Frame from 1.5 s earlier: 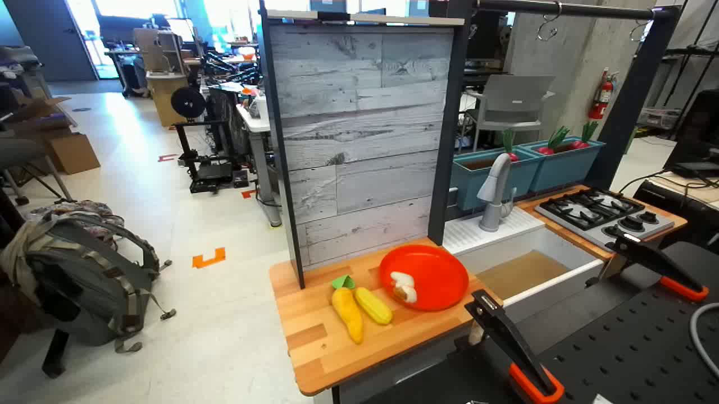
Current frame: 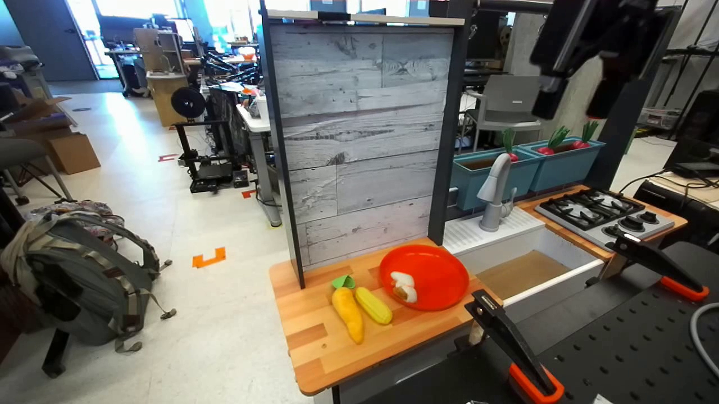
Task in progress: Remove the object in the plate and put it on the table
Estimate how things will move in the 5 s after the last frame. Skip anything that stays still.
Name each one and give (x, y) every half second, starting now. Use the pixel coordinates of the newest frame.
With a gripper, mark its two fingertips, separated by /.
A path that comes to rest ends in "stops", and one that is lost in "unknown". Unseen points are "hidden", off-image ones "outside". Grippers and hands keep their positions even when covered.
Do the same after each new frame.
white and brown plush toy: (403, 287) (403, 287) (403, 287) (403, 287) (406, 288) (411, 288) (415, 285) stops
gripper: (594, 116)/(544, 117) (501, 178)/(454, 182) (447, 232)/(406, 237) (426, 268)/(387, 274) (409, 281)/(382, 286) (396, 282)/(392, 283) (401, 276)/(384, 280) (414, 266)/(378, 273) (437, 262)/(399, 272) (450, 268)/(412, 281) (445, 271)/(408, 285)

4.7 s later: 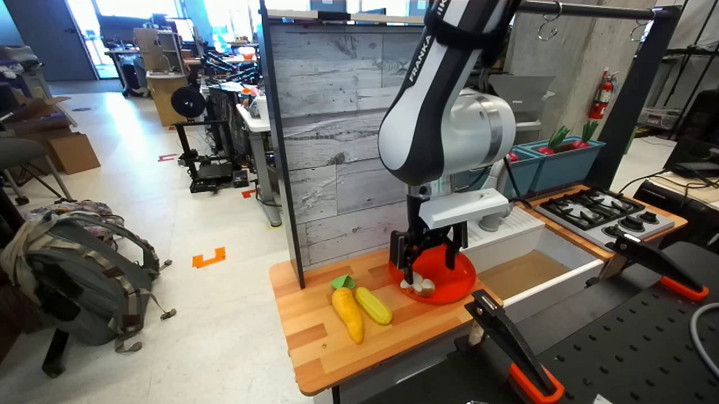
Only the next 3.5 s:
white and brown plush toy: (418, 284) (421, 284) (422, 284) (415, 274) (385, 262) (372, 264) (369, 272) (370, 277)
gripper: (449, 268)/(411, 281) (442, 276)/(411, 288) (431, 284)/(421, 288) (422, 276)/(418, 278) (390, 259)/(386, 260) (373, 261)/(368, 262) (377, 275)/(367, 279) (384, 271)/(354, 281)

